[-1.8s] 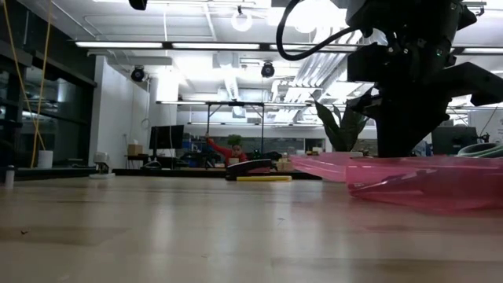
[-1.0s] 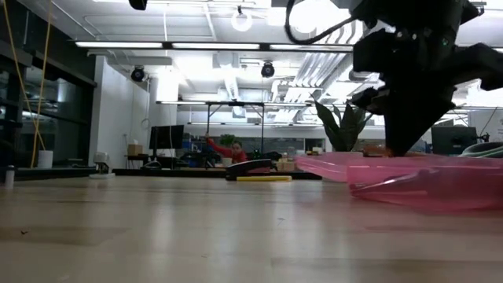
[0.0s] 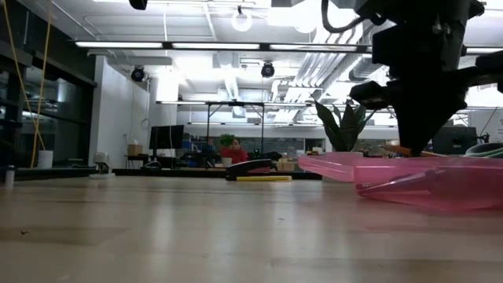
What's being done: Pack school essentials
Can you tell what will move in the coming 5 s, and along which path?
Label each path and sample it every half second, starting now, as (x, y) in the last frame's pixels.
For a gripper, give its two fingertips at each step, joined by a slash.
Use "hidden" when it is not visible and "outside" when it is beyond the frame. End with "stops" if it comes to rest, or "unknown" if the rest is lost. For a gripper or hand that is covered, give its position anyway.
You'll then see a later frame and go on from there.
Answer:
translucent pink pencil case: (424, 180) (428, 180) (430, 179) (431, 179) (431, 179) (431, 179) (431, 179) (431, 179) (431, 179) (428, 180) (408, 181)
green-handled scissors: (475, 160) (478, 160) (481, 160) (481, 160) (482, 160) (482, 160) (482, 160) (482, 160) (482, 160) (479, 160) (457, 159)
orange pen: (418, 153) (426, 160) (431, 164) (432, 164) (432, 164) (432, 164) (432, 164) (432, 164) (432, 164) (429, 165) hidden
robot's right gripper: (410, 153)/(409, 153) (422, 166)/(418, 166) (434, 170)/(424, 170) (430, 156)/(420, 156) (454, 131)/(454, 131) (446, 146)/(446, 146) (465, 157)/(465, 157) (464, 140)/(464, 140) (484, 143)/(484, 143) (478, 170)/(478, 170) outside

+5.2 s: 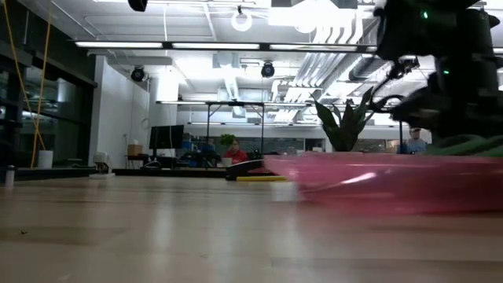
translucent pink pencil case: (397, 182) (373, 182) stops
green-handled scissors: (444, 158) (410, 156) stops
yellow highlighter pen: (264, 178) (264, 178) (264, 178) (264, 178) (264, 178) (264, 178) (264, 178) (264, 177) (266, 171) (267, 165) (270, 140)
robot's left gripper: outside outside outside outside outside (201, 1)/outside (201, 0)/outside (200, 5)/outside (200, 5)/outside (200, 5)/outside outside
robot's right gripper: (488, 185)/(488, 185) (382, 109)/(382, 109) (319, 12)/(319, 12) outside (280, 33)/(281, 38) (269, 134)/(274, 135) (283, 164)/(280, 164) (283, 179)/(280, 178) (284, 182)/(283, 182) (290, 173)/(290, 173) (284, 135)/(283, 136)

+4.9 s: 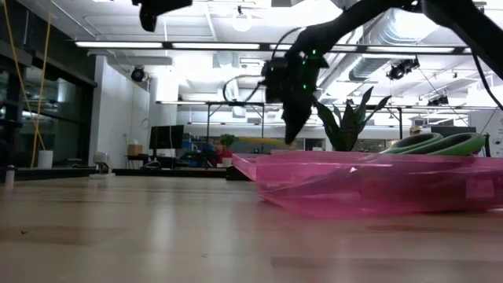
yellow highlighter pen: (266, 141) (288, 132) hidden hidden hidden hidden (295, 151) (308, 70) (306, 40) (304, 23) (318, 46)
robot's left gripper: (193, 2)/outside outside outside outside outside outside outside outside outside stops
robot's right gripper: (287, 145)/(287, 145) (280, 98)/(280, 98) (302, 84)/(302, 84) (283, 100)/(283, 103) (288, 166)/(282, 166) (296, 189)/(293, 188) (296, 155)/(296, 155) (302, 74)/(302, 74) (299, 22)/(299, 22) (299, 20)/(299, 20) (300, 15)/(300, 15)

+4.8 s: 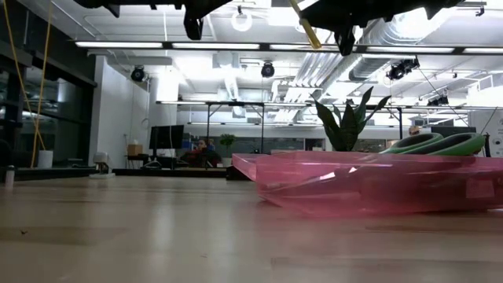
yellow highlighter pen: (303, 21) (340, 83) (358, 131) (357, 161) (355, 172) stops
robot's left gripper: outside outside outside outside outside outside outside outside outside outside (136, 3)/(136, 3)
robot's right gripper: (299, 19)/(299, 19) (326, 52)/(326, 52) (360, 137)/(360, 137) (361, 148)/(349, 151) (374, 107)/(361, 116) outside/(322, 18) outside/(321, 1) stops

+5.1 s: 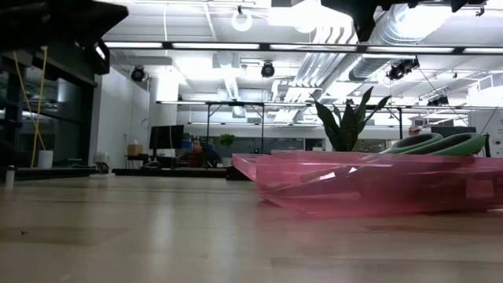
robot's left gripper: (131, 10)/(131, 10) (123, 53)/(123, 53) (122, 62)/(122, 62) stops
robot's right gripper: outside/(320, 2) outside/(320, 4) outside outside (404, 18)/(404, 18) (393, 73)/(393, 73) stops

